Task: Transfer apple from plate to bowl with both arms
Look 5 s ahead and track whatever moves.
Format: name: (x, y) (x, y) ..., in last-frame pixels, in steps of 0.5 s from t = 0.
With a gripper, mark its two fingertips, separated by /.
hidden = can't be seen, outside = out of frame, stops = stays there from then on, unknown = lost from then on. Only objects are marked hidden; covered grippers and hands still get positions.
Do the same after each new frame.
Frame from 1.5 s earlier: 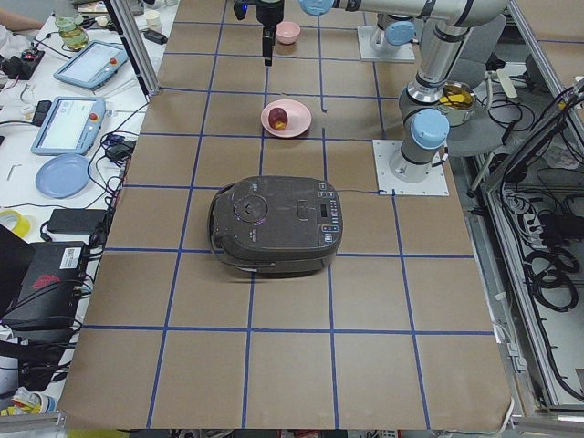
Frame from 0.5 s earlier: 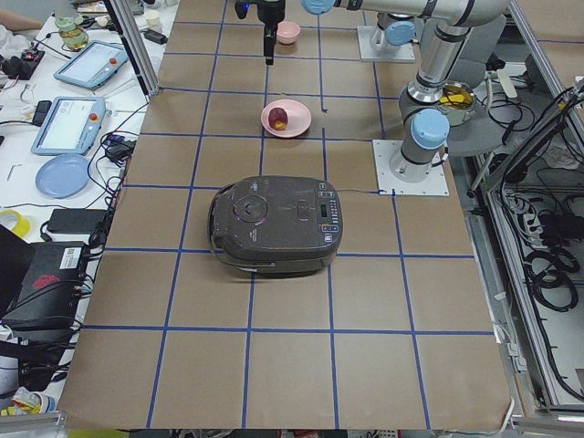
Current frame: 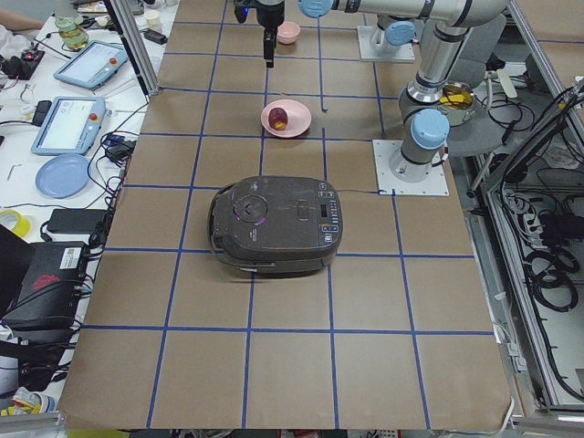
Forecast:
small pink bowl: (287, 32) (287, 32) (287, 32) (287, 32) (287, 32) (287, 32) (287, 32) (287, 32) (287, 32) (279, 34) (271, 35)
left gripper: (270, 68)/(270, 60) (270, 67)/(270, 60) (269, 67)/(269, 59) (269, 68)/(269, 60) (269, 68)/(269, 60) (268, 68)/(268, 60) (268, 83)/(268, 75) (268, 102)/(268, 93) (268, 119)/(268, 110) (271, 122)/(271, 113) (274, 125)/(274, 116)

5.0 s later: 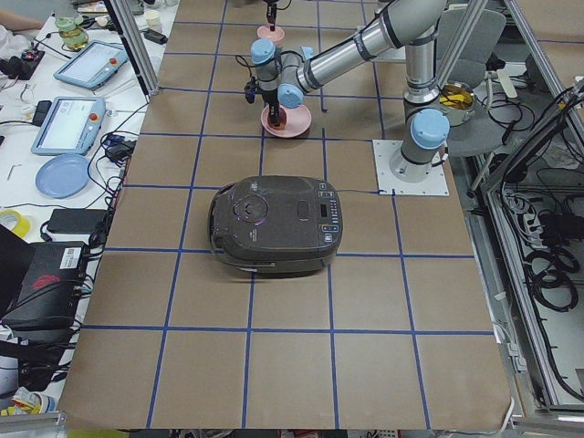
red apple: (277, 119) (275, 107) (272, 95) (272, 75) (278, 71) (280, 65) (281, 61) (281, 65) stops
small pink bowl: (270, 36) hidden hidden (284, 69) stops
left gripper: (275, 125)/(275, 116) (273, 114)/(273, 105) (271, 101)/(271, 93) (272, 80)/(272, 73) (277, 78)/(277, 70) (279, 70)/(279, 63) (280, 65)/(280, 58) (279, 67)/(279, 59) (274, 71)/(274, 64) (266, 78)/(266, 70) (272, 68)/(272, 61)
right gripper: (273, 31)/(272, 27) (278, 42)/(277, 38) (282, 53)/(282, 49) (285, 63)/(285, 59) (284, 46)/(284, 41) outside outside outside outside outside outside

